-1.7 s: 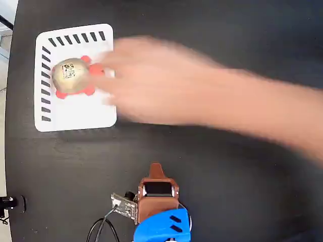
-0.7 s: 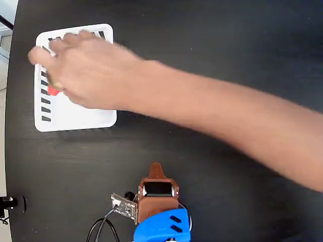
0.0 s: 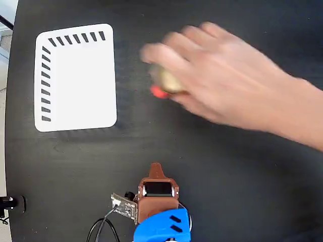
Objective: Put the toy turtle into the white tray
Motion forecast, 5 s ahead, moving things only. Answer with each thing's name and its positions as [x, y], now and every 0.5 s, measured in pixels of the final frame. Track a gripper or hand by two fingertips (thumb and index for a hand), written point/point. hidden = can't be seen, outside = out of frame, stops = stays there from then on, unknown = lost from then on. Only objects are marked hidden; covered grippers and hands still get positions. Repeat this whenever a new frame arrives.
red and gold toy turtle: [182, 76] [207, 71] [217, 66] [207, 64] [208, 65] [199, 63] [171, 57] stops
human hand: [171, 97]/[143, 56] [196, 92]/[181, 50] [205, 87]/[197, 42] [194, 84]/[186, 33] [200, 95]/[192, 24] [200, 81]/[187, 39] [184, 71]/[156, 38] [193, 74]/[163, 36] outside outside outside

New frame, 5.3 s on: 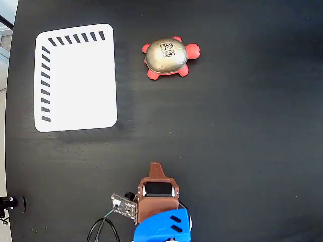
brown robot gripper: [156, 163]/[156, 167] [156, 163]/[156, 167] [156, 163]/[156, 167] [156, 163]/[156, 167] [155, 160]/[155, 164] [153, 155]/[153, 161] [151, 151]/[152, 158] [157, 102]/[158, 117] [162, 57]/[164, 80] [161, 43]/[165, 77] [161, 29]/[167, 74]

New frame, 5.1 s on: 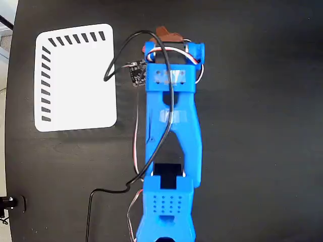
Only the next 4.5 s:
red and gold toy turtle: [170, 57] [171, 57] hidden [134, 39] [77, 58] [77, 70] stops
brown robot gripper: [161, 27]/[167, 74] [164, 40]/[168, 74] [165, 41]/[168, 74] [125, 22]/[133, 59] [61, 42]/[76, 75] [65, 54]/[76, 86] [59, 53]/[70, 83] [54, 53]/[65, 79] [74, 73]/[79, 89] [119, 116]/[121, 126]

